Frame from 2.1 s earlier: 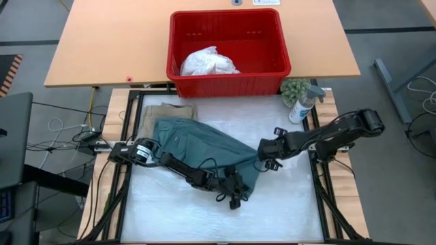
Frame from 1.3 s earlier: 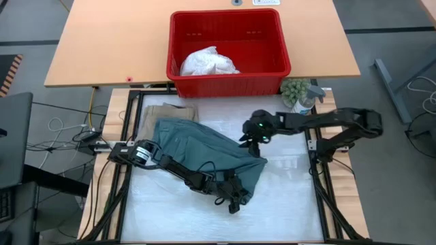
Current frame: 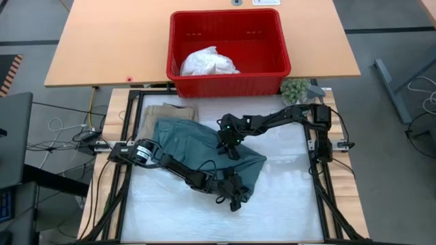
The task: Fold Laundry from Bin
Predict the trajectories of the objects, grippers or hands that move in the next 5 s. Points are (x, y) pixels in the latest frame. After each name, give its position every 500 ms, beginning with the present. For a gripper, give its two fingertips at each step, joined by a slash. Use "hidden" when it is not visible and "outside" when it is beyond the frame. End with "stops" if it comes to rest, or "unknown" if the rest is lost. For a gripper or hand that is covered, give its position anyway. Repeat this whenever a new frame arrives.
teal shorts: (205, 155) (205, 155) (205, 155) (205, 156) (206, 160) (208, 162) stops
robot's left gripper: (245, 189)/(245, 189) (245, 188)/(245, 188) (245, 188)/(245, 188) (246, 188)/(246, 190) (250, 193)/(250, 198) (253, 214)/(250, 218) (230, 162)/(232, 168) (180, 145)/(184, 148) (184, 150)/(187, 151) (189, 149)/(192, 151) (190, 150)/(191, 150)
robot's right gripper: (218, 154)/(216, 148) (213, 145)/(213, 145) (210, 140)/(210, 138) (222, 137)/(221, 132) (252, 174)/(251, 170) (263, 193)/(262, 188) (261, 189)/(262, 184) (250, 184)/(251, 178) stops

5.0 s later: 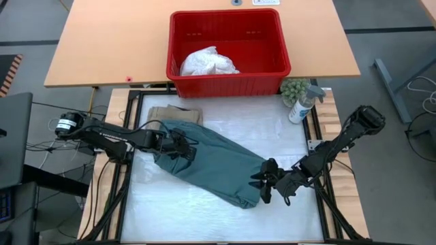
robot's left gripper: (190, 150)/(191, 150) (187, 143)/(187, 143) (184, 146)/(185, 147) (182, 145)/(182, 145) (205, 157)/(205, 157) (211, 168)/(211, 168) (212, 169)/(212, 169) (212, 169)/(212, 169) (212, 169)/(212, 169) (217, 169)/(217, 169) (214, 172)/(214, 172)
robot's right gripper: (249, 185)/(250, 178) (249, 184)/(251, 178) (250, 185)/(252, 179) (250, 183)/(252, 176) (250, 184)/(253, 178) (258, 186)/(262, 186) (260, 189)/(267, 189) (256, 179)/(264, 180) (256, 179)/(262, 180) (262, 180)/(263, 181) (258, 184)/(267, 185)

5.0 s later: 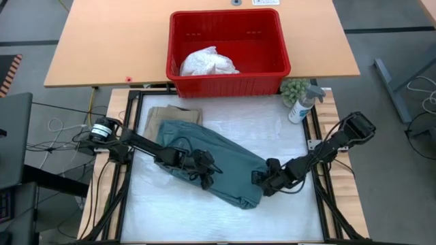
teal shorts: (210, 164) (210, 164) (209, 164) (209, 165) (218, 166) (228, 168) (228, 168) (219, 164) (213, 162) (210, 162) (209, 162)
folded khaki shorts: (173, 129) (173, 129) (173, 129) (173, 129) (177, 132) (188, 138) stops
robot's left gripper: (214, 172)/(214, 172) (214, 172)/(214, 172) (214, 171)/(214, 171) (214, 172)/(214, 172) (216, 172)/(216, 172) (229, 179)/(229, 179) (231, 178)/(231, 178) (220, 176)/(220, 176) (203, 163)/(203, 163) (198, 160)/(198, 160) (196, 164)/(196, 164)
robot's right gripper: (258, 184)/(267, 185) (258, 190)/(267, 191) (258, 187)/(267, 189) (252, 183)/(259, 185) (266, 185)/(266, 185) (286, 180)/(287, 180) (272, 177)/(272, 177) (233, 155)/(234, 154) (203, 154)/(203, 154) (188, 155)/(192, 152) (218, 140)/(226, 131)

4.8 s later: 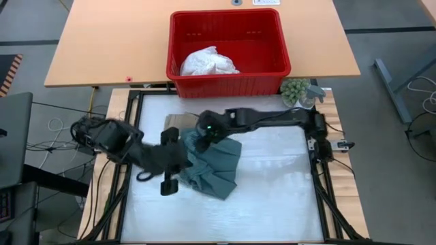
robot's left gripper: (193, 166)/(193, 166) (208, 175)/(208, 175) (204, 159)/(204, 159) (198, 167)/(198, 167) (182, 189)/(182, 189) (190, 176)/(190, 176) (170, 159)/(170, 159) (170, 154)/(170, 154) (175, 155)/(175, 155) (175, 157)/(175, 157) (175, 160)/(175, 160)
robot's right gripper: (194, 146)/(202, 140) (232, 148)/(238, 137) (254, 160)/(262, 150) (262, 166)/(270, 156) (262, 169)/(270, 160) (223, 150)/(226, 139) (215, 150)/(216, 140) (220, 125)/(223, 116) (221, 131)/(223, 123) (220, 150)/(221, 143) (214, 161)/(214, 154)

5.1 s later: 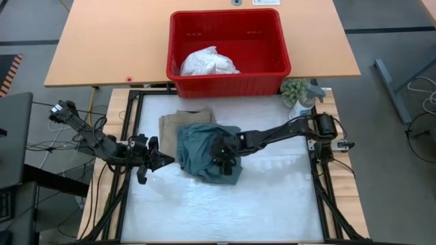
robot's left gripper: (175, 160)/(175, 160) (175, 160)/(175, 160) (175, 161)/(175, 161) (176, 155)/(176, 155) (192, 159)/(192, 159) (208, 162)/(208, 162) (208, 164)/(208, 164) (199, 166)/(199, 166) (198, 169)/(198, 169) (200, 166)/(200, 166) (220, 148)/(220, 148)
robot's right gripper: (214, 162)/(213, 154) (209, 157)/(209, 155) (202, 166)/(202, 166) (202, 175)/(202, 171) (202, 175)/(200, 164) (220, 148)/(219, 145) (211, 142)/(211, 142) (208, 133)/(208, 133) (211, 126)/(211, 124) (220, 117)/(220, 115) (235, 140)/(235, 140)

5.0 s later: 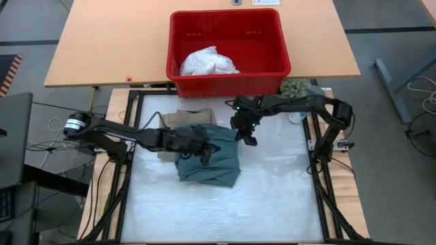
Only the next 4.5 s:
robot's left gripper: (220, 148)/(220, 148) (233, 157)/(233, 157) (236, 158)/(236, 158) (233, 161)/(233, 161) (233, 166)/(233, 166) (233, 155)/(233, 155) (232, 164)/(232, 164) (233, 177)/(233, 177) (232, 186)/(232, 186) (229, 168)/(229, 168)
robot's right gripper: (235, 140)/(235, 140) (233, 138)/(233, 137) (233, 145)/(233, 144) (232, 142)/(231, 141) (231, 136)/(231, 136) (231, 136)/(231, 136) (231, 136)/(231, 136) (230, 135)/(230, 135) (231, 129)/(231, 129) (237, 142)/(238, 141)

